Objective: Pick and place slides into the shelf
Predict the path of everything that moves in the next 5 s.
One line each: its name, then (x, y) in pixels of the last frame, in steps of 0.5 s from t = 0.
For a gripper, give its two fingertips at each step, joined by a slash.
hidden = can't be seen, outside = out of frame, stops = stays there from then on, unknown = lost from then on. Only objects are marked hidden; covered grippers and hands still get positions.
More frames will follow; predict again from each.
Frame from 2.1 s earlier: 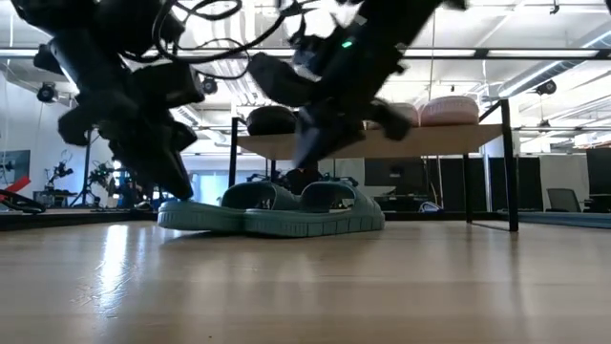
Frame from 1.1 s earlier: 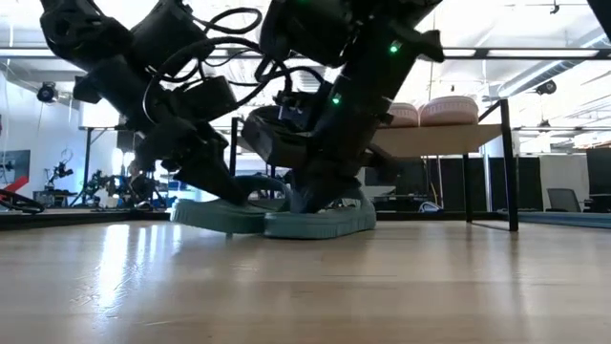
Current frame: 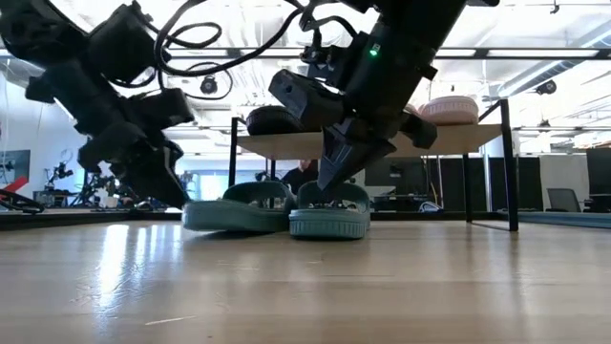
green slide sandal: (241, 208) (247, 209) (247, 209) (248, 209) (248, 209) (258, 210) (264, 209) stops
robot's left gripper: (188, 201)/(188, 201) (201, 204)/(201, 204) (198, 187)/(198, 187) (197, 188)/(197, 188) (180, 173)/(180, 173) (216, 228)/(216, 228) (224, 194)/(224, 194) (203, 172)/(203, 172) (200, 188)/(200, 188) (230, 219)/(230, 219) (242, 202)/(242, 202)
robot's right gripper: (323, 188)/(323, 188) (332, 192)/(332, 192) (320, 230)/(321, 230) (314, 237)/(314, 237) (316, 228)/(317, 228) (317, 226)/(317, 226) (318, 226)/(318, 226) (315, 236)/(315, 236) (310, 223)/(310, 223) (306, 151)/(306, 151) (481, 135)/(481, 135)

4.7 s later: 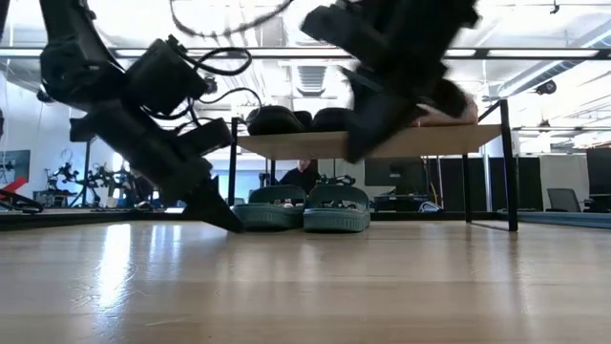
wooden shelf with black frame: (372, 158) (372, 158) (372, 158) (372, 158) (359, 160) (351, 162) stops
robot's left gripper: (237, 224)/(237, 224) (243, 184)/(243, 184) (236, 188)/(236, 188) (236, 187)/(236, 187) (238, 185)/(238, 185) (240, 184)/(240, 184) (239, 185)/(239, 185) (265, 205)/(265, 205) (266, 199)/(266, 199) (226, 145)/(226, 145) (238, 178)/(238, 178)
robot's right gripper: (345, 159)/(345, 159) (501, 119)/(501, 119) (530, 137)/(530, 137) (518, 149)/(518, 149) (499, 152)/(499, 152) (487, 155)/(487, 155) (492, 162)/(492, 162) (444, 190)/(444, 190) (356, 224)/(356, 224) (335, 227)/(335, 227) (327, 211)/(327, 211)

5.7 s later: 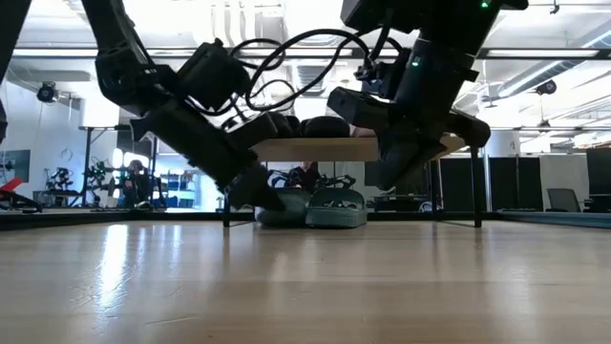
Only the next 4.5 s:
robot's left gripper: (278, 203)/(278, 203) (238, 100)/(238, 100) (185, 13)/(185, 13) (156, 42)/(156, 42) (150, 65)/(150, 65) (152, 75)/(152, 75) (155, 88)/(155, 88) (157, 100)/(157, 100) (158, 106)/(158, 106) (158, 108)/(158, 108)
robot's right gripper: (381, 188)/(381, 188) (349, 123)/(349, 123) (461, 83)/(461, 83) (502, 98)/(502, 98) (537, 111)/(537, 111) (492, 89)/(492, 89) (485, 91)/(485, 91) (483, 98)/(483, 98) stops

